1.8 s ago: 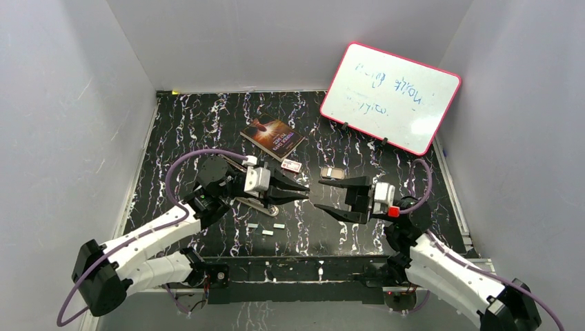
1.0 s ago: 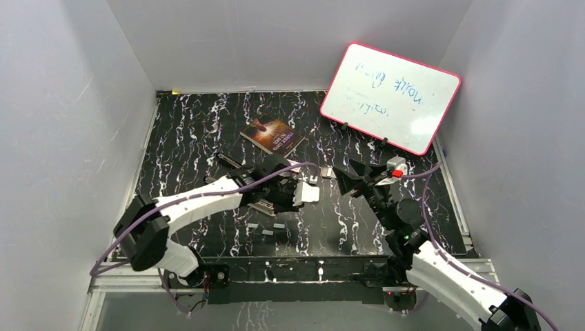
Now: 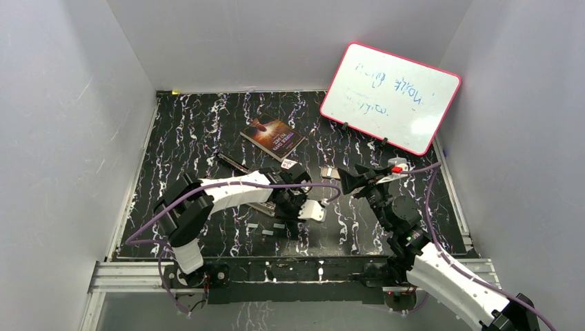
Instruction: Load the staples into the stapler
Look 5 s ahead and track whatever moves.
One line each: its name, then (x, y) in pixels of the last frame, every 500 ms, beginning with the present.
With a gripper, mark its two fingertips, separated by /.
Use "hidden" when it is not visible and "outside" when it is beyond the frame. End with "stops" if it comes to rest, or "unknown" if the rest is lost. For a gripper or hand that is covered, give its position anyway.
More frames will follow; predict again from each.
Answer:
left gripper: (289, 217)/(284, 221) (269, 194)/(273, 199) (250, 171)/(262, 177) (234, 163)/(250, 167) (225, 163)/(242, 164) stops
right gripper: (356, 165)/(338, 168) (342, 178)/(327, 186) (329, 190)/(316, 204) (315, 201)/(308, 218) (303, 211)/(300, 229) (296, 215)/(293, 231) (292, 214)/(289, 225) (292, 215)/(290, 222) (292, 215)/(290, 221) (292, 215)/(290, 220) (287, 206)/(286, 210)

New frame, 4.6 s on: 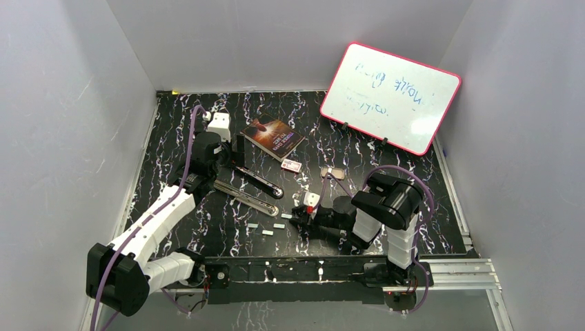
silver staple strip: (287, 216) (282, 204) (277, 192) (269, 182) (260, 192) (255, 197) stops
left gripper: (227, 165)/(242, 165) (226, 166)/(242, 167) (225, 167)/(241, 168) (223, 169)/(239, 170) (215, 177)/(230, 177) (214, 181)/(229, 182) (216, 182)/(230, 183) (218, 183)/(232, 184) stops
right gripper: (292, 215)/(290, 219) (286, 203)/(285, 207) (281, 191)/(280, 195) (273, 181)/(272, 185) (263, 191)/(262, 195) (258, 196)/(257, 200) stops

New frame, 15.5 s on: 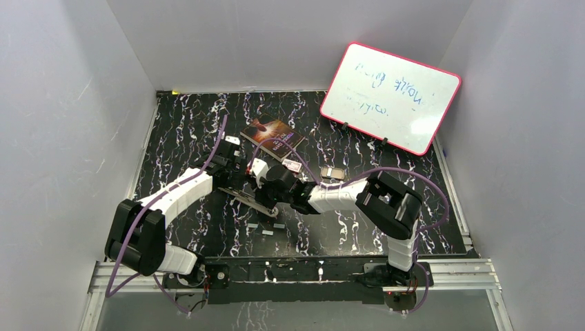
right gripper: (257, 197)/(255, 200) (257, 197)/(255, 201) (262, 199)/(260, 203) (265, 199)/(263, 202) (257, 195)/(255, 199) (261, 197)/(259, 201) (264, 199)/(262, 203) (269, 204)/(267, 208) (281, 216)/(278, 225) (287, 223)/(284, 235) (284, 221)/(283, 232)

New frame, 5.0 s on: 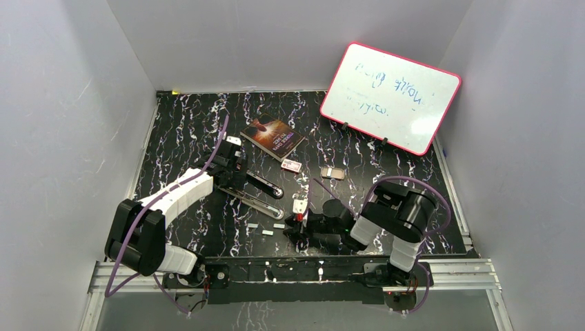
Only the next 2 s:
silver staple strip: (279, 226) (279, 226) (274, 217) (267, 210) (260, 204)
right gripper: (284, 221)/(282, 232) (282, 223)/(281, 230) (278, 215)/(277, 220) (271, 209)/(270, 213) (264, 203)/(262, 206)

